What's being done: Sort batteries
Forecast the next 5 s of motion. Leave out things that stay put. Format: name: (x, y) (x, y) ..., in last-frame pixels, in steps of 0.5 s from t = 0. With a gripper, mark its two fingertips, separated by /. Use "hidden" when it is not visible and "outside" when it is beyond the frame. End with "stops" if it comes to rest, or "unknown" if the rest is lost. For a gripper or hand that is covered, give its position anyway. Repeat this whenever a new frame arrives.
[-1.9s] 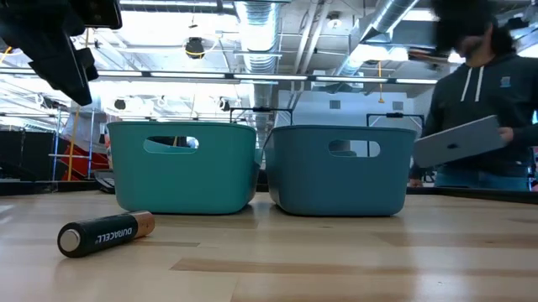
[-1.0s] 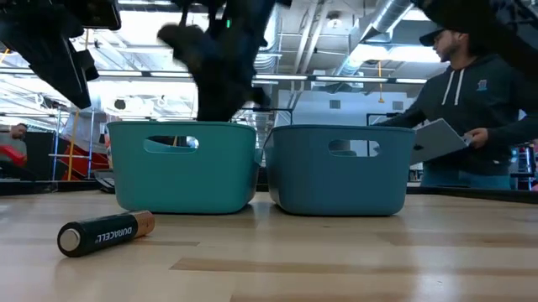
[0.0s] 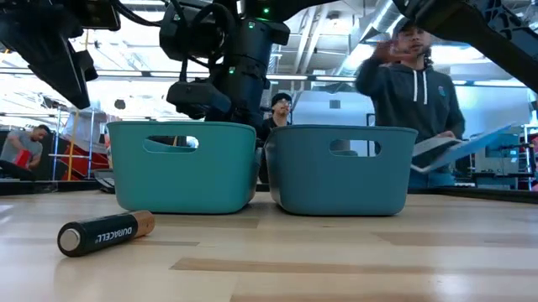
black and copper Duracell battery: (107, 233) (107, 233) (107, 233) (107, 233) (107, 233) (107, 233) (107, 231) (76, 215) hidden hidden (219, 102)
robot's left gripper: (89, 108)/(82, 98) (89, 108)/(82, 98) (116, 80)/(111, 68) (156, 41)/(155, 25) (172, 43)/(191, 29) (89, 163)/(129, 160) (102, 257)/(141, 262) (92, 256)/(104, 258) outside (230, 1)/outside (217, 123)/(218, 122)
robot's right gripper: (217, 186)/(222, 187) (215, 172)/(229, 174) (250, 27)/(260, 39) (430, 0)/(431, 16) outside outside outside outside outside outside (533, 77)/(536, 94)

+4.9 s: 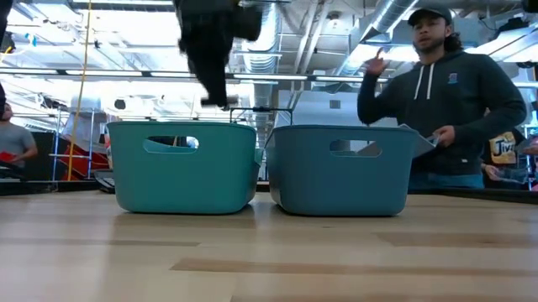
black and copper Duracell battery: (219, 102) hidden hidden (250, 103) hidden hidden hidden hidden hidden hidden hidden
robot's left gripper: (223, 105)/(223, 103) (205, 170)/(204, 168) (204, 182)/(203, 181) (233, 130)/(233, 128) (286, 121)/(287, 120) (324, 174)/(325, 173) (319, 184)/(322, 182) (312, 186)/(316, 182) (271, 137)/(272, 133) (254, 68)/(250, 56) (176, 58)/(165, 47)
robot's right gripper: outside (493, 86)/(503, 101) (483, 88)/(495, 102) (484, 88)/(495, 102) (484, 86)/(494, 101) (489, 79)/(498, 96) (500, 74)/(508, 92) (500, 73)/(507, 92) (521, 89)/(527, 104) (503, 101)/(499, 114) (385, 80)/(380, 97)

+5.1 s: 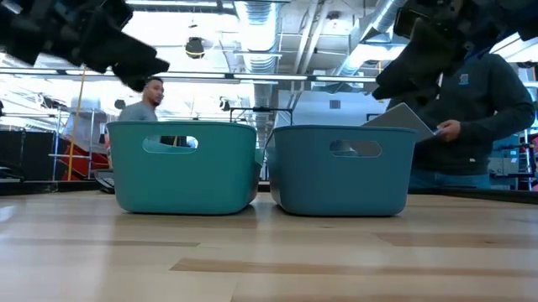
robot's left gripper: (169, 64)/(159, 53) (157, 92)/(150, 82) (137, 74)/(128, 64) (137, 79)/(128, 68) (137, 80)/(128, 69) stops
robot's right gripper: (377, 82)/(374, 97) (390, 78)/(385, 92) (395, 82)/(390, 96) (397, 82)/(391, 97) (419, 79)/(410, 93) (436, 55)/(424, 71) (444, 79)/(430, 92) (433, 124)/(422, 133) stops

